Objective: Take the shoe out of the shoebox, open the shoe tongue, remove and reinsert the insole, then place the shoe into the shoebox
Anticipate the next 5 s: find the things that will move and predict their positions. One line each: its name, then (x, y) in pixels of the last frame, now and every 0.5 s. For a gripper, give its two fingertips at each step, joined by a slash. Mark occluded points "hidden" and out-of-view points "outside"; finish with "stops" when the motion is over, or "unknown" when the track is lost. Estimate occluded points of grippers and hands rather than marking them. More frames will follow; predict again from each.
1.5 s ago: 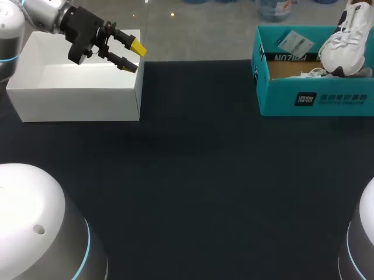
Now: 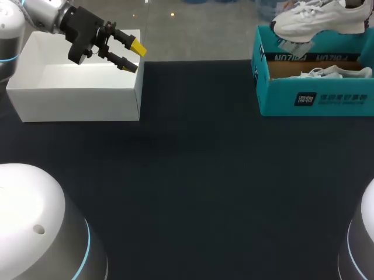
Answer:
white sneaker: (323, 19) (321, 35) (320, 48) (319, 57) (317, 61) stops
robot's left gripper: (144, 54)/(137, 69) (144, 54)/(137, 69) (144, 54)/(137, 69) (144, 54)/(137, 69) (144, 54)/(137, 69) (144, 54)/(137, 69) (144, 54)/(137, 69) (144, 54)/(137, 69) (154, 36)/(142, 56) (153, 19)/(139, 46) (151, 13)/(142, 45)
robot's right gripper: (370, 11)/outside (364, 30)/(368, 29) (363, 43)/(367, 43) (359, 56)/(363, 56) (356, 62)/(364, 61) (345, 42)/(372, 40) (336, 27)/(364, 26) (333, 33)/(363, 32) (331, 41)/(360, 41) (333, 52)/(362, 50) (335, 51)/(364, 49)

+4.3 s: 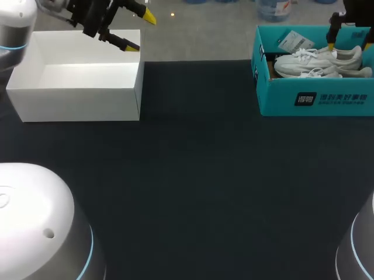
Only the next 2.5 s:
robot's left gripper: (155, 24)/(141, 48) (152, 14)/(140, 44) (149, 13)/(145, 44) (145, 3)/(150, 29) (130, 11)/(146, 30) (109, 27)/(134, 40)
robot's right gripper: (331, 50)/(360, 50) (334, 50)/(364, 49) (335, 51)/(364, 50) (336, 59)/(365, 57) stops

